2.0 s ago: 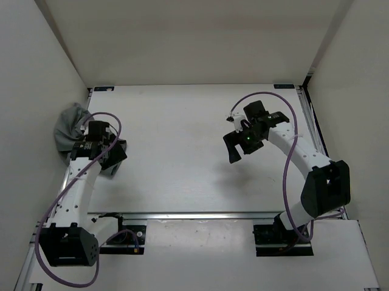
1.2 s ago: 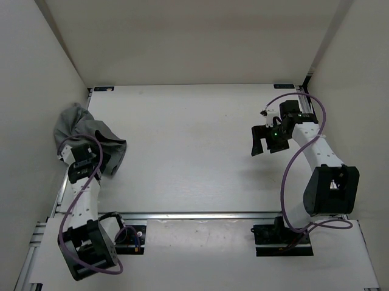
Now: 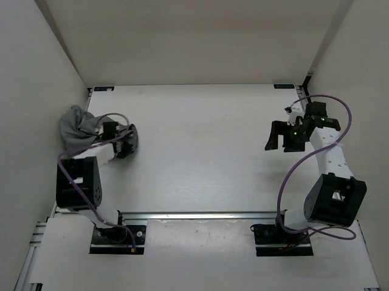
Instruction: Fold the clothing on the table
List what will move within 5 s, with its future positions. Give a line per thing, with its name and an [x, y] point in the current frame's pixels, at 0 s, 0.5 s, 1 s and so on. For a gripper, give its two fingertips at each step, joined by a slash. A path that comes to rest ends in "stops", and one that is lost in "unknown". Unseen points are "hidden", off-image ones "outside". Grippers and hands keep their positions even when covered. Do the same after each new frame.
grey pleated skirt: [94, 132] [180, 149] [192, 165] [196, 160] [200, 154] [202, 153] stops
robot's left gripper: [132, 151]/[132, 151] [167, 188]/[169, 188] [151, 178]/[168, 173] [133, 173]/[151, 167] [142, 163]/[160, 160] [152, 170]/[170, 167] [156, 180]/[173, 177] [155, 177]/[171, 173] [151, 176]/[167, 171] [148, 178]/[164, 172] [145, 178]/[161, 172]
robot's right gripper: [266, 149]/[283, 150] [261, 147]/[277, 149] [233, 156]/[244, 154] [230, 164]/[230, 164] [233, 151]/[233, 151] [222, 151]/[237, 147] [237, 164]/[252, 164] [232, 167]/[247, 163] [225, 167]/[238, 153] [224, 177]/[230, 158] [226, 178]/[231, 159]

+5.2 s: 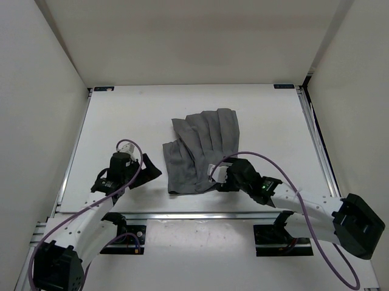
grey pleated skirt: [204, 152] [210, 152] [226, 153] [226, 153] [226, 153] [226, 153] [226, 153] [228, 153] [234, 153] stops
robot's left gripper: [145, 179]/[160, 172] [144, 180]/[159, 172] [157, 183]/[173, 179] [179, 178]/[194, 175] [195, 174]/[210, 170] [196, 170]/[211, 166] [196, 171]/[211, 167] [193, 170]/[208, 166] [191, 169]/[206, 165] [201, 185]/[216, 182] [213, 192]/[228, 189]
robot's right gripper: [228, 177]/[233, 160] [250, 146]/[250, 146] [254, 172]/[272, 171] [245, 160]/[262, 155] [245, 156]/[245, 156] [278, 177]/[278, 177] [239, 165]/[239, 165] [241, 165]/[241, 165] [282, 166]/[282, 166] [258, 158]/[270, 159] [262, 156]/[273, 157]

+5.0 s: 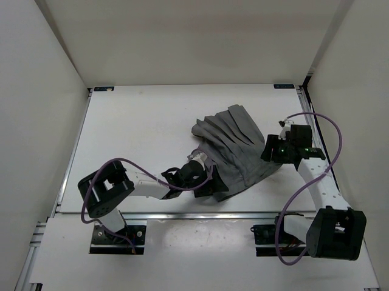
grey pleated skirt: [234, 153] [234, 153] [232, 153] [225, 155] [217, 158] [212, 154] [210, 144] [209, 134] [215, 99] [200, 150] [197, 151]
robot's left gripper: [213, 193]/[227, 189] [214, 192]/[227, 188] [211, 190]/[211, 190] [191, 191]/[191, 191] [189, 191]/[190, 191] [181, 194]/[182, 194] [178, 194]/[179, 194] [176, 169]/[177, 169] [195, 90]/[196, 90] [167, 193]/[167, 192] [165, 185]/[165, 185]
robot's right gripper: [262, 156]/[273, 158] [263, 156]/[274, 157] [259, 160]/[276, 162] [252, 175]/[266, 179] [253, 184]/[256, 185] [245, 179]/[257, 182] [245, 181]/[250, 182] [246, 158]/[246, 158] [260, 90]/[260, 90] [245, 184]/[245, 184] [244, 169]/[244, 169]

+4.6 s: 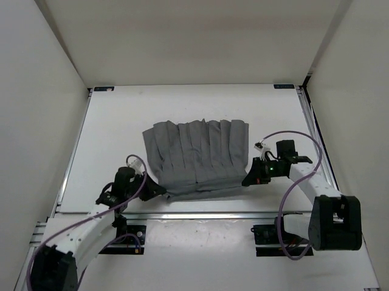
grey pleated skirt: [198, 158] [196, 149] [202, 159] [204, 162] [204, 162] [204, 161] [204, 161] [203, 161] [202, 165] [201, 168] [200, 172]
robot's left gripper: [164, 190]/[165, 190] [166, 175]/[167, 175] [166, 198]/[177, 189] [164, 204]/[175, 194] [177, 202]/[190, 193] [180, 201]/[189, 197] [184, 199]/[185, 199] [174, 188]/[174, 188] [170, 191]/[170, 191] [168, 206]/[177, 194] [165, 208]/[179, 198]
robot's right gripper: [243, 183]/[243, 183] [245, 161]/[245, 161] [245, 175]/[255, 180] [253, 171]/[268, 174] [253, 176]/[263, 177] [252, 178]/[259, 178] [251, 181]/[251, 181] [248, 176]/[248, 176] [247, 179]/[248, 178] [242, 185]/[255, 183] [238, 192]/[251, 190]

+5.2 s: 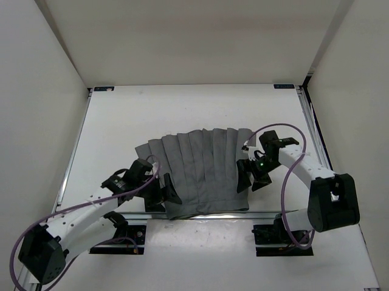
grey pleated skirt: [200, 172] [200, 172] [200, 172] [202, 168] [214, 151] [218, 146] [219, 145] [219, 144] [223, 146] stops
robot's left gripper: [165, 209]/[181, 202] [160, 218]/[178, 213] [168, 216]/[179, 214] [176, 209]/[176, 209] [188, 186]/[189, 185] [192, 180]/[193, 180] [195, 178]/[195, 178] [195, 178]/[196, 177] [182, 179]/[196, 172] [191, 181]/[208, 178] [194, 174]/[209, 169]
robot's right gripper: [238, 191]/[251, 190] [238, 193]/[252, 192] [239, 193]/[252, 192] [240, 187]/[254, 187] [246, 177]/[260, 179] [253, 178]/[270, 185] [252, 171]/[267, 175] [263, 174]/[263, 174] [267, 179]/[267, 179] stops

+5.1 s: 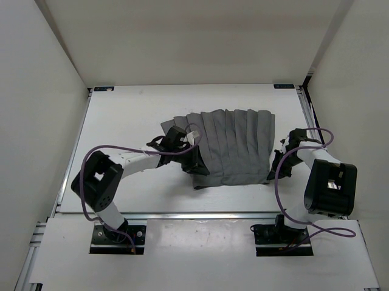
grey pleated skirt: [224, 147] [224, 146] [224, 145] [224, 145] [223, 145] [220, 147] [209, 153] [206, 154] [206, 147] stops
robot's left gripper: [207, 173]/[209, 172] [205, 186]/[205, 186] [195, 169]/[201, 167] [188, 190]/[199, 187] [192, 184]/[203, 180] [193, 187]/[194, 186] [182, 189]/[182, 189] [174, 174]/[175, 174] [168, 129]/[169, 111] [163, 122]/[173, 111] [159, 144]/[176, 143]
robot's right gripper: [269, 179]/[269, 179] [270, 177]/[270, 177] [271, 176]/[271, 176] [270, 175]/[270, 175] [268, 175]/[268, 175] [266, 173]/[266, 173] [256, 173]/[256, 173] [251, 162]/[251, 162] [242, 115]/[246, 124] [259, 110]/[273, 110] [236, 134]/[246, 129]

